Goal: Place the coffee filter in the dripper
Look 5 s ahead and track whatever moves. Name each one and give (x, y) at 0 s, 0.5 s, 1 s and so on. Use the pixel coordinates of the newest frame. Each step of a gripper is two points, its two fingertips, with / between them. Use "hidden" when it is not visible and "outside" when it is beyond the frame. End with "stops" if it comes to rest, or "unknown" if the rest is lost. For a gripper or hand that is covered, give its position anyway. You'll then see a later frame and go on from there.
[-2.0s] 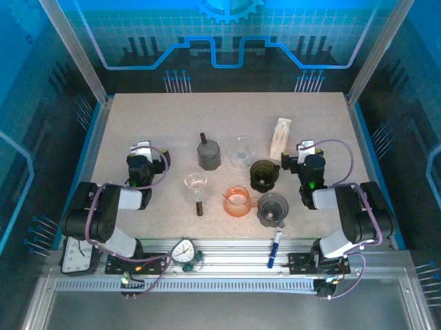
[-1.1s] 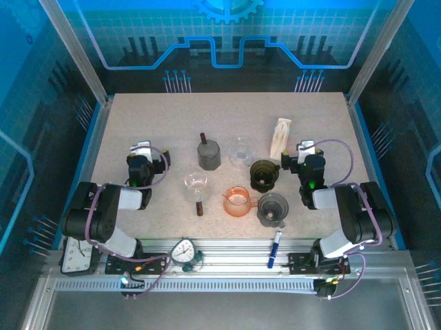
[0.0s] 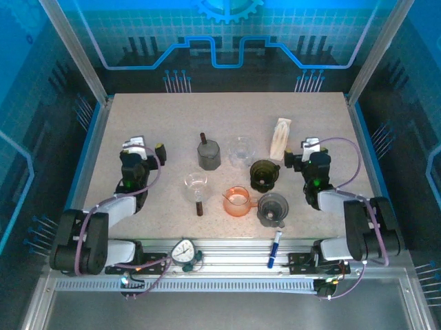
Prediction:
orange glass server: (238, 201) (238, 201) (238, 201) (238, 201) (238, 201) (238, 201) (236, 202) (233, 204) (231, 205) stops
robot's left gripper: (133, 149)/(157, 146) (110, 154)/(126, 134) (144, 150)/(159, 135) (179, 180)/(194, 173) (182, 188)/(193, 184) (183, 187)/(192, 183) (184, 183)/(193, 180) (185, 181)/(194, 177) (184, 181)/(195, 177) (182, 178)/(196, 172) (180, 178)/(196, 172)
robot's right gripper: (290, 150)/(315, 148) (301, 136)/(326, 143) (285, 145)/(308, 152) (244, 180)/(264, 173) (232, 195)/(250, 184) (225, 199)/(235, 191) (224, 203)/(228, 199) (220, 208)/(222, 206) (223, 205)/(232, 196) (276, 196)/(294, 194) (281, 202)/(294, 203)

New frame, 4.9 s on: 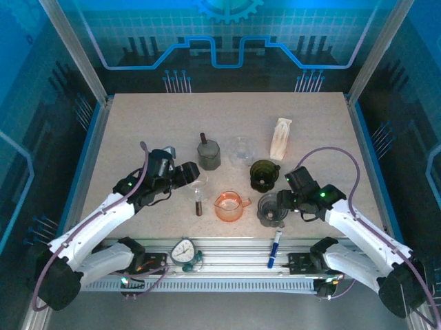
grey translucent dripper: (272, 209) (271, 206) (253, 201) (235, 195) (232, 195) (230, 194) stops
robot's left gripper: (181, 177)/(196, 170) (179, 180)/(196, 172) (174, 179)/(195, 171) (169, 179)/(190, 170) (168, 179)/(189, 170) (168, 179)/(188, 170) (167, 179)/(188, 170) (168, 179)/(189, 170) (175, 179)/(194, 171) stops
robot's right gripper: (282, 200)/(297, 201) (282, 204)/(284, 204) (284, 193)/(285, 193) (246, 188)/(246, 188) (237, 186)/(237, 186) (238, 186)/(238, 186) (235, 189)/(244, 188) (236, 188)/(251, 184) (270, 150)/(283, 150) (276, 132)/(286, 133) (270, 125)/(277, 126)

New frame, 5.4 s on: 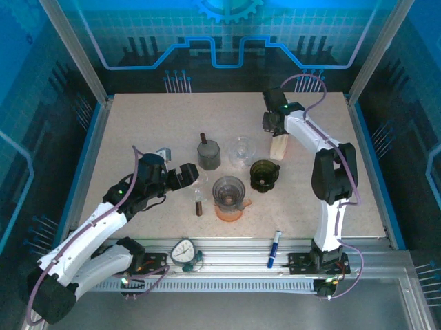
white paper coffee filter: (279, 136) (279, 136) (279, 136) (277, 128) (271, 132) (258, 158) (246, 185) (239, 188) (232, 188) (229, 188) (228, 189)
robot's left gripper: (175, 178)/(196, 171) (175, 178)/(195, 171) (174, 178)/(194, 170) (174, 178)/(194, 170) (174, 177)/(194, 169) (174, 178)/(194, 171) (177, 179)/(197, 172) (179, 179)/(198, 171) (183, 179)/(201, 172) (191, 181)/(207, 176) (205, 182)/(215, 180)
robot's right gripper: (272, 127)/(277, 128) (275, 128)/(275, 128) (275, 129)/(275, 129) (277, 118)/(277, 118) (276, 119)/(276, 119) (262, 156)/(262, 156) (249, 180)/(249, 180) (233, 181)/(233, 181) (228, 183)/(228, 183) (224, 183)/(237, 173) (243, 184)/(248, 181)

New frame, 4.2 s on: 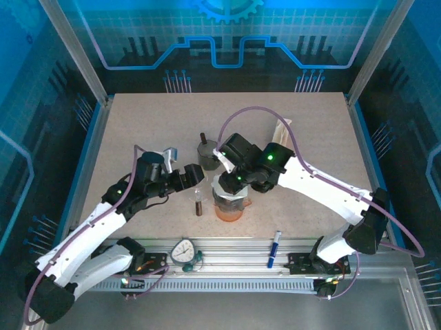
robot's left gripper: (186, 179)/(203, 173) (200, 182)/(214, 179) (205, 181)/(213, 180) (207, 183)/(212, 182) (204, 183)/(214, 182) (209, 189)/(216, 189) (209, 189)/(216, 188) (209, 189)/(216, 188) (207, 183)/(217, 183) (212, 181)/(219, 182) (211, 182)/(219, 183)
robot's right gripper: (225, 185)/(229, 182) (236, 180)/(248, 172) (244, 182)/(245, 182) (243, 183)/(243, 183) (243, 183)/(243, 183) (242, 184)/(246, 182) (232, 190)/(247, 180) (228, 192)/(243, 183) stops

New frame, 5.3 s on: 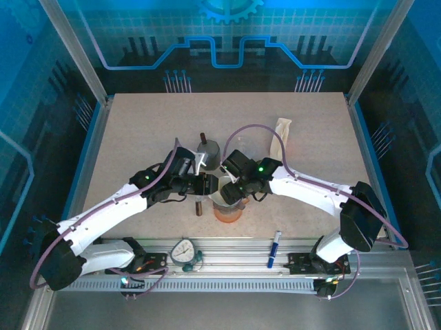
robot's left gripper: (211, 184)/(218, 185) (211, 185)/(216, 186) (211, 185)/(216, 186) (212, 186)/(215, 186) (212, 186)/(214, 186) (205, 184)/(215, 184) (206, 189)/(212, 189) (206, 189)/(213, 189) (205, 189)/(214, 189) (191, 182)/(207, 181) (177, 181)/(190, 176)
robot's right gripper: (228, 196)/(242, 186) (228, 196)/(242, 186) (228, 196)/(242, 187) (228, 196)/(242, 187) (228, 196)/(242, 187) (228, 196)/(242, 187) (227, 195)/(242, 185) (232, 185)/(248, 175) (240, 189)/(257, 180) (250, 183)/(269, 174) (257, 194)/(275, 187)

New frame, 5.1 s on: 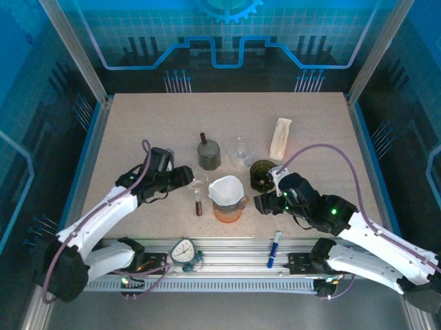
orange glass server: (228, 208) (228, 208) (228, 208) (228, 208) (228, 208) (226, 206) (217, 198) (201, 186) (187, 174) (181, 168) (181, 168)
grey translucent dripper: (227, 195) (227, 195) (227, 195) (227, 195) (227, 195) (226, 193) (216, 185) (198, 173) (183, 160) (176, 155) (176, 155)
white paper coffee filter: (226, 190) (226, 190) (226, 190) (226, 190) (226, 190) (224, 188) (214, 180) (196, 168) (180, 154) (174, 148) (174, 148)
clear glass cup with wooden handle: (197, 188) (194, 188) (191, 188) (184, 192) (177, 195) (171, 198) (169, 199) (169, 200) (169, 201) (169, 201) (176, 202)
robot's left gripper: (178, 181)/(190, 176) (181, 179)/(188, 177) (181, 181)/(181, 181) (170, 190)/(170, 190) (164, 193)/(164, 193) (159, 194)/(160, 194) (157, 195)/(158, 195) (156, 196)/(157, 196) (156, 197)/(156, 197) (156, 198)/(156, 197) (160, 195)/(160, 195)
robot's right gripper: (257, 197)/(275, 189) (259, 203)/(277, 195) (258, 208)/(275, 200) (249, 219)/(264, 212) (243, 220)/(253, 216) (237, 218)/(245, 215) (225, 211)/(233, 208) (209, 199)/(216, 196) (194, 185)/(201, 184) (187, 179)/(194, 177) (200, 189)/(210, 186)

